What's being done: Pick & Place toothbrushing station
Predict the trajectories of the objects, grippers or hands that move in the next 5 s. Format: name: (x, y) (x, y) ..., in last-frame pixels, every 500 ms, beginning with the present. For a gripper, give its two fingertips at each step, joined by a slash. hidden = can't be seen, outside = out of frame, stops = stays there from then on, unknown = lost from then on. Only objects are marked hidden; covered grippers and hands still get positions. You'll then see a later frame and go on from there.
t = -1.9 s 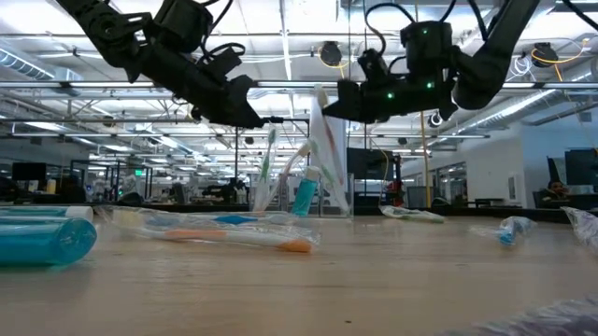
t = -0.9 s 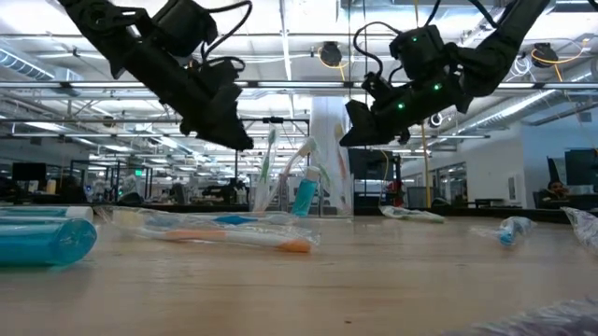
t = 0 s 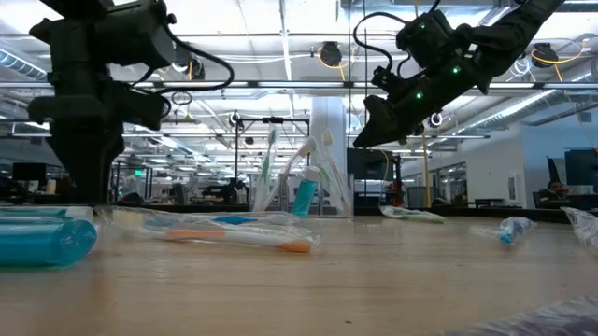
small blue mouthwash bottle: (45, 216) (45, 216) (45, 216) (80, 204) (162, 180) (239, 163) (260, 168) (282, 173) (293, 180) (289, 189) (288, 190)
robot's left gripper: (100, 204)/(94, 204) (81, 221)/(66, 225) (63, 228)/(52, 231) (119, 199)/(114, 200) (175, 175)/(173, 175) (289, 89)/(293, 88) (298, 126)/(305, 126) (299, 131)/(305, 131) (294, 153)/(300, 153) (291, 156)/(302, 155) (282, 110)/(288, 106)
robot's right gripper: (358, 142)/(365, 142) (359, 143)/(365, 143) (359, 143)/(365, 143) (358, 142)/(365, 142) (358, 142)/(365, 142) (356, 139)/(363, 139) (356, 139)/(363, 139) (356, 139)/(363, 139) (355, 137)/(362, 137) (355, 137)/(362, 138) (346, 133)/(350, 135)

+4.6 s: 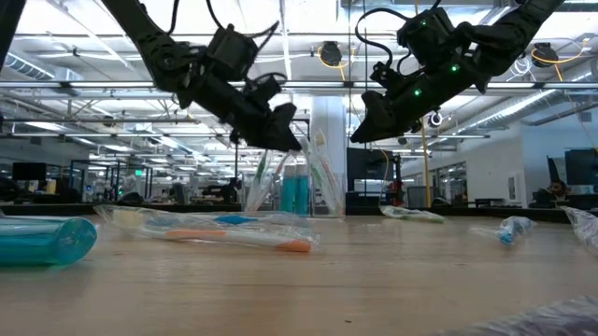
wrapped blue toothbrush: (245, 220) (248, 220) (251, 220) (254, 203) (260, 160) (265, 116) (270, 135) (263, 165) stops
robot's left gripper: (290, 148)/(301, 147) (273, 119)/(278, 113) (272, 174)/(279, 168) (262, 227)/(269, 227) (268, 190)/(268, 190) (266, 72)/(266, 72) (279, 103)/(279, 103) (270, 130)/(270, 130) (266, 137)/(267, 137) (256, 128)/(267, 131) (247, 104)/(260, 107)
robot's right gripper: (355, 137)/(362, 138) (343, 130)/(346, 132) (343, 129)/(345, 132) (343, 130)/(346, 133) (348, 138)/(350, 140) (349, 140)/(352, 142) (349, 140)/(352, 143) (352, 144)/(354, 146) (333, 100)/(333, 108) (348, 102)/(347, 111) (491, 154)/(496, 166)

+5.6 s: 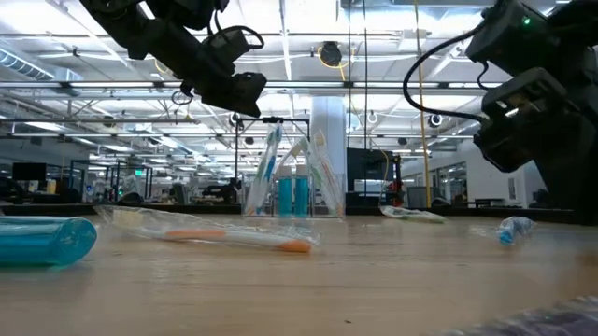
wrapped purple toothbrush: hidden (596, 217) (591, 224) (585, 231) (574, 228) (536, 206) (448, 162) (360, 119) (332, 129) (326, 166) (321, 169)
robot's left gripper: (248, 111)/(260, 114) (248, 111)/(260, 114) (252, 112)/(264, 115) (253, 113)/(265, 115) (253, 113)/(265, 115) (253, 113)/(264, 115) (253, 112)/(265, 114) (251, 114)/(263, 116) (257, 116)/(268, 117) (256, 117)/(268, 118) (265, 115)/(275, 115)
robot's right gripper: (563, 198)/(585, 212) (596, 133)/outside outside (582, 236)/outside (589, 243)/(590, 244) (509, 175)/(509, 175) (418, 132)/(418, 132) (365, 86)/(365, 86) (339, 99)/(339, 99) (336, 142)/(336, 142) (338, 153)/(341, 154)

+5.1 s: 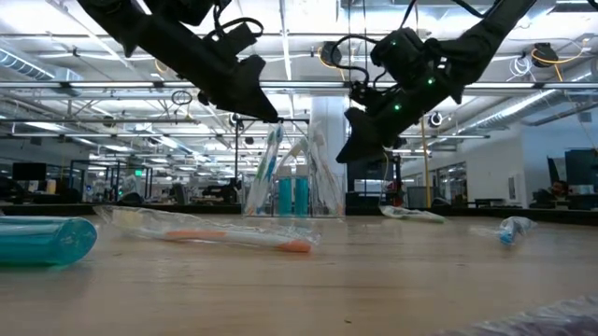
wrapped orange and white toothbrush: (211, 233) (211, 233) (211, 233) (211, 233) (215, 234) (224, 223) (243, 164) (263, 105) (261, 123) (258, 141) (253, 172)
robot's left gripper: (267, 115)/(277, 115) (275, 97)/(274, 85) (177, 159)/(165, 147) (163, 190)/(149, 182) (165, 207)/(150, 202) (177, 224)/(166, 226) (222, 171)/(222, 172) (252, 80)/(252, 80) (240, 103)/(240, 103) (257, 131)/(254, 133) (270, 119)/(259, 126)
robot's right gripper: (342, 157)/(346, 157) (354, 115)/(359, 117) (362, 94)/(366, 96) (359, 87)/(363, 89) (359, 87)/(363, 89) (359, 87)/(363, 89) (357, 83)/(362, 85) stops

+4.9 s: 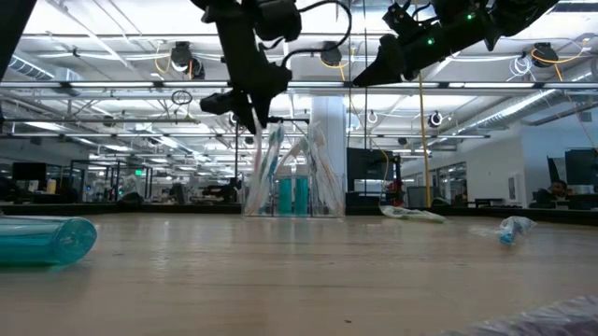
wrapped orange and white toothbrush: (257, 154) (253, 172) stops
wrapped blue and white toothbrush: (511, 230) (511, 230) (511, 230) (511, 230) (511, 230) (511, 230) (511, 230) (502, 230) (492, 230) (473, 223) (438, 203)
robot's left gripper: (264, 128)/(254, 134) (260, 61)/(259, 66) (194, 58)/(198, 56) (177, 84)/(179, 83) (180, 138)/(184, 136) (190, 163)/(193, 159) (203, 155)/(204, 152) stops
robot's right gripper: (357, 81)/(360, 81) (359, 87)/(364, 89) (392, 137)/(398, 139) (408, 161)/(415, 163) (404, 185)/(410, 189) (426, 174)/(433, 183) (475, 163)/(492, 175) (513, 207)/(537, 217) (498, 232)/(517, 243) (501, 239)/(501, 240) (443, 186)/(443, 186)

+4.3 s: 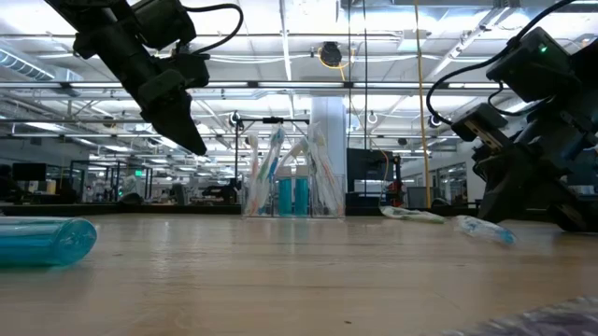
wrapped blue and white toothbrush: (485, 230) (449, 209) (414, 189) (369, 157) (324, 132) (319, 157) (307, 161) (307, 161) (307, 161) (307, 161) (309, 143)
robot's left gripper: (204, 154)/(204, 152) (203, 154)/(204, 152) (203, 154)/(205, 151) (220, 141)/(221, 137) (218, 143)/(219, 139) (212, 145)/(212, 141) (211, 142)/(210, 137) (221, 133)/(219, 128) (233, 122)/(231, 118) (231, 126)/(230, 122) (217, 139)/(217, 134)
robot's right gripper: (511, 247)/(512, 247) (442, 185)/(442, 185) (419, 168)/(419, 168) (369, 99)/(369, 99) (330, 107)/(330, 107) (335, 129)/(335, 129) (331, 120)/(331, 120) (310, 100)/(314, 103) (305, 109)/(310, 112) (298, 141)/(304, 141) (304, 128)/(305, 128)

